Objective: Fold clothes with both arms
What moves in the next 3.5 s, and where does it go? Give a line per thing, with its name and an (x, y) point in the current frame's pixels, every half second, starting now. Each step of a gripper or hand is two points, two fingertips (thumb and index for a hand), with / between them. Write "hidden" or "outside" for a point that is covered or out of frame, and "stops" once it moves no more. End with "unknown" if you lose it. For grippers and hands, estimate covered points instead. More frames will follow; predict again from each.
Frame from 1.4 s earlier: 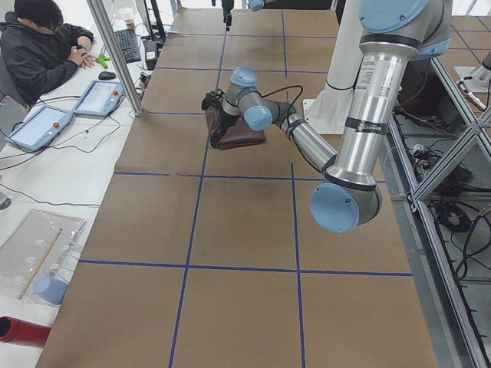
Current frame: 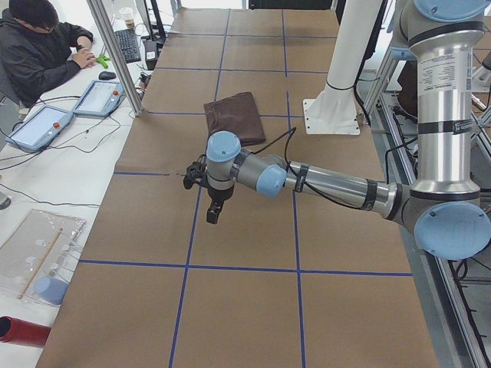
human hand on the left: (88, 51)/(96, 57) (91, 56)/(99, 61) (93, 61)/(100, 65) (92, 62)/(99, 65) stops
robot's left gripper: (216, 240)/(225, 217) (226, 279)/(234, 251) (233, 281)/(239, 253) (231, 274)/(237, 246) (225, 270)/(234, 243) stops

